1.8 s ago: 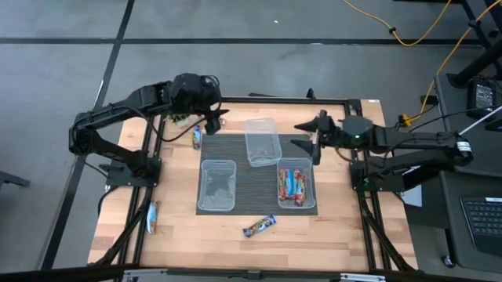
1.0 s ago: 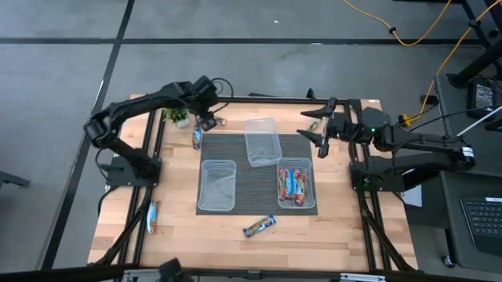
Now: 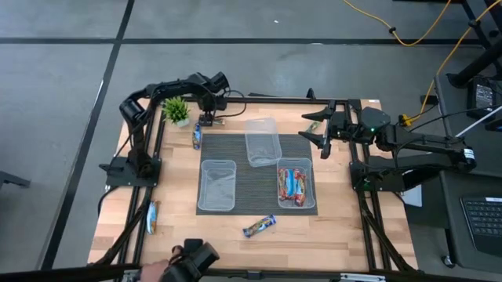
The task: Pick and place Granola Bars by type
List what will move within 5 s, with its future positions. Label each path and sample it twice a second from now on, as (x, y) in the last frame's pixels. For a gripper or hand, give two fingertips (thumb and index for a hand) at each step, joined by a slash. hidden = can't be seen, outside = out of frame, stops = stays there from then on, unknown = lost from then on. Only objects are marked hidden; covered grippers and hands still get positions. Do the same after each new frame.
blue and orange granola bar: (214, 121) hidden hidden hidden hidden (238, 96) (261, 107) (266, 118) (265, 134) (262, 144) (262, 146)
hand on the left: (181, 258)/(177, 248) (180, 265)/(175, 256) (178, 273)/(174, 264) (177, 277)/(173, 269) outside outside outside outside outside outside outside
robot's left gripper: (210, 109)/(209, 120) (210, 117)/(209, 126) (210, 122)/(210, 123) (227, 99)/(227, 100) (216, 84)/(216, 85) (230, 92)/(230, 93) (265, 111)/(265, 111) (262, 122)/(263, 122) (262, 137)/(262, 138) (257, 130)/(258, 138) (221, 123)/(225, 130)

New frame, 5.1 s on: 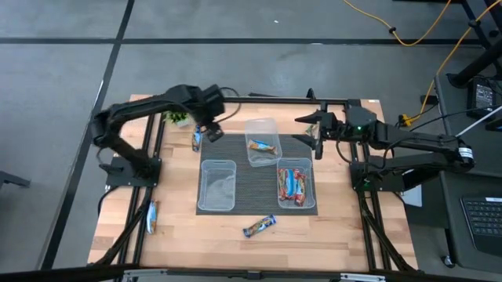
blue granola bar: (197, 137) (197, 137) (197, 137) (198, 138) (199, 138) (200, 133) (198, 122) (185, 108) (188, 117) (207, 149) (212, 173)
robot's left gripper: (213, 124)/(217, 131) (192, 131)/(200, 134) (191, 135)/(199, 138) (190, 136)/(201, 142) (195, 140)/(205, 145) (199, 143)/(200, 144) (208, 124)/(208, 125) (183, 111)/(184, 111) (196, 125)/(195, 126) (212, 155)/(212, 155) (212, 183)/(213, 183)

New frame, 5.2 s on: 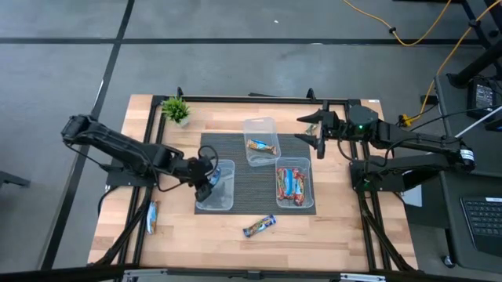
blue granola bar: (213, 180) (219, 190) stops
blue and orange granola bar: (152, 217) (152, 217) (152, 217) (152, 217) (152, 217) (152, 217) (153, 217) (157, 215) (182, 190) (221, 129) (253, 96)
robot's left gripper: (213, 185)/(213, 187) (211, 187)/(214, 193) (183, 204)/(186, 211) (160, 210)/(166, 216) (153, 217)/(161, 223) (149, 219)/(156, 225) (151, 220)/(157, 225) (160, 222)/(160, 222) (186, 196)/(186, 196) (226, 126)/(226, 126) (257, 101)/(257, 101)

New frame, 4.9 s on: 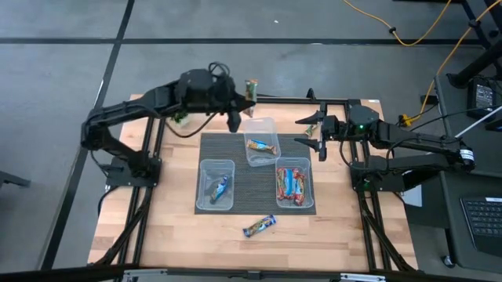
blue and orange granola bar: (250, 97) (262, 97) (263, 113) (266, 130) (264, 135) (263, 141) stops
robot's left gripper: (253, 101)/(253, 101) (262, 103)/(262, 103) (263, 120)/(263, 120) (264, 136)/(265, 136) (265, 130)/(268, 135) (252, 88)/(258, 96) (244, 79)/(250, 87) (244, 80)/(249, 89) (246, 82)/(250, 92) stops
robot's right gripper: (295, 139)/(295, 123) (295, 139)/(295, 123) (294, 136)/(296, 121) (294, 136)/(296, 121) (296, 128)/(300, 115) (314, 113)/(325, 110) (305, 120)/(316, 119) (307, 124)/(321, 125) (308, 129)/(320, 131) (310, 124)/(311, 124) (309, 121)/(310, 121)

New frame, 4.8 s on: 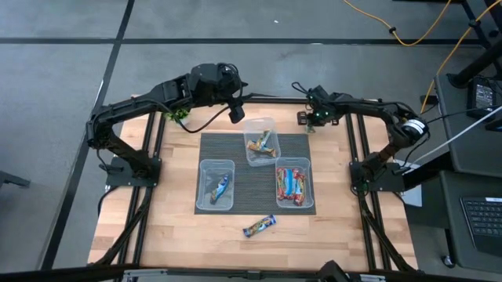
blue and orange granola bar: (313, 123) (310, 111) (307, 99) (296, 96) (272, 106) (259, 128) stops
robot's left gripper: (247, 85)/(252, 94) (245, 84)/(249, 94) (244, 83)/(249, 92) (244, 83)/(248, 92) (243, 84)/(248, 93) (242, 83)/(247, 92) (242, 83)/(247, 93) (226, 93)/(230, 103) (203, 133)/(202, 142) (191, 155)/(188, 164) (192, 160)/(188, 170)
robot's right gripper: (309, 125)/(309, 125) (310, 113)/(310, 113) (321, 103)/(321, 103) (290, 88)/(290, 88) (274, 97)/(274, 97) (262, 132)/(262, 132) (262, 138)/(264, 135) (265, 145)/(269, 135) (266, 142)/(271, 134) (259, 175)/(259, 164) (265, 214)/(261, 203)

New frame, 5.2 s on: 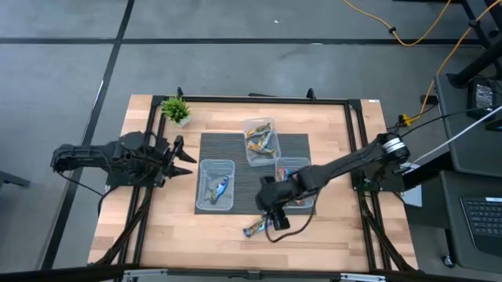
blue granola bar: (260, 226) (259, 226) (257, 222) (258, 211) (240, 181) (223, 156) (216, 151) stops
robot's left gripper: (197, 163)/(193, 172) (197, 163)/(193, 171) (197, 163)/(193, 171) (197, 161)/(193, 169) (199, 153)/(196, 162) (204, 147)/(203, 158) (209, 139)/(208, 152) (218, 140)/(217, 152) (219, 147)/(218, 157) (218, 149)/(218, 152) (218, 152)/(217, 153)
robot's right gripper: (263, 217)/(260, 206) (269, 231)/(263, 216) (266, 224)/(263, 212) (267, 211)/(266, 209) (243, 175)/(243, 173) (229, 159)/(229, 157) (220, 157)/(221, 154) (218, 156)/(218, 154) (216, 155)/(217, 152) (216, 153)/(217, 151) (215, 159)/(216, 151)

